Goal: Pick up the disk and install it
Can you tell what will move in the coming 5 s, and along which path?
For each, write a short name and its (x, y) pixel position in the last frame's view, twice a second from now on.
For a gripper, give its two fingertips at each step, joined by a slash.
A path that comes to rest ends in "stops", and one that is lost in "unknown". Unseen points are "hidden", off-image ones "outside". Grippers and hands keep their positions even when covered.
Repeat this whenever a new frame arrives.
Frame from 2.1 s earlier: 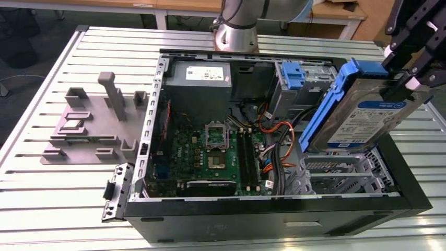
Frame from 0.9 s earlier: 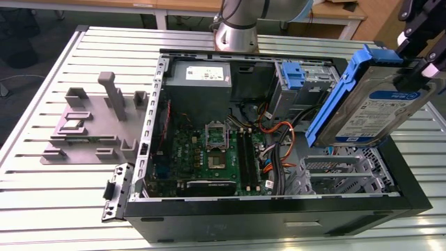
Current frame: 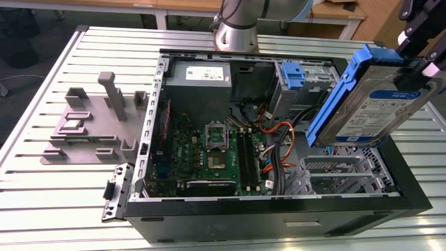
hard disk in blue caddy: (374, 101) (373, 102) (371, 104) (374, 105) (374, 107) (373, 109) (374, 110) (375, 111) (375, 112) stops
black two-finger gripper: (393, 72)/(401, 84) (393, 73)/(401, 86) (390, 76)/(399, 89) (393, 77)/(401, 90) (393, 79)/(400, 92) (391, 82)/(399, 94) (392, 83)/(400, 96) (393, 85)/(400, 97) (393, 86)/(400, 99) (391, 88)/(399, 100) (391, 90)/(399, 102)

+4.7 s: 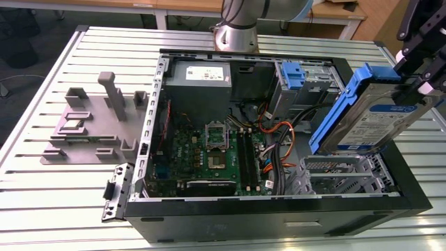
hard disk in blue caddy: (374, 114) (374, 115) (374, 117) (374, 118) (374, 120) (373, 121) (372, 123) (371, 124) (370, 126) stops
black two-finger gripper: (391, 89)/(399, 101) (391, 91)/(399, 103) (391, 93)/(399, 105) (391, 95)/(399, 107) (392, 97)/(400, 108) (391, 99)/(399, 110) (390, 101)/(397, 112) (388, 103)/(395, 115) (386, 104)/(394, 116) (385, 106)/(392, 118) (384, 107)/(391, 119)

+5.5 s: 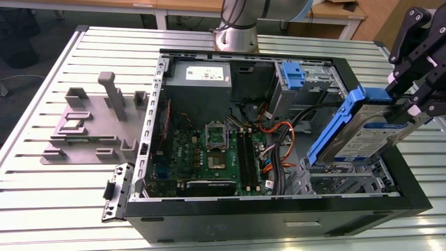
hard disk in blue caddy: (367, 129) (367, 129) (367, 130) (366, 131) (365, 132) (364, 133) (363, 134) (362, 136) (360, 138) (358, 140) (356, 142)
black two-finger gripper: (383, 109)/(390, 121) (383, 109)/(390, 121) (383, 110)/(390, 122) (381, 111)/(388, 123) (380, 113)/(387, 124) (378, 114)/(385, 126) (377, 116)/(384, 127) (375, 118)/(382, 130) (372, 121)/(379, 132) (369, 124)/(376, 135) (367, 126)/(374, 137)

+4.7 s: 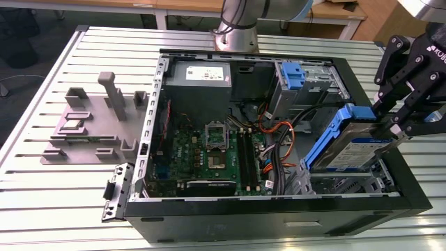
hard disk in blue caddy: (357, 141) (355, 143) (353, 145) (352, 146) (350, 148) (347, 152) (344, 155) (341, 158) (329, 172) stops
black two-finger gripper: (368, 125)/(375, 136) (366, 127)/(373, 138) (364, 129)/(371, 140) (361, 131)/(368, 143) (359, 133)/(366, 145) (356, 133)/(365, 147) (354, 133)/(364, 149) (351, 133)/(363, 152) (350, 133)/(362, 152) (348, 133)/(360, 153) (346, 132)/(357, 152)

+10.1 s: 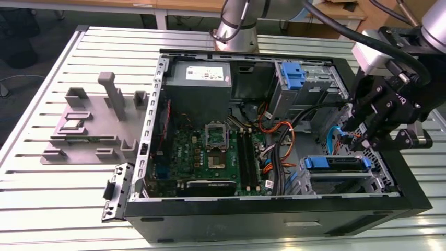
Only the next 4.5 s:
black two-finger gripper: (342, 130)/(353, 149) (340, 131)/(352, 150) (339, 132)/(351, 151) (339, 132)/(351, 151) (340, 135)/(348, 149) (341, 139)/(346, 147) (341, 142)/(345, 146) (341, 143)/(344, 147) (341, 144)/(345, 148) (342, 146)/(346, 151)

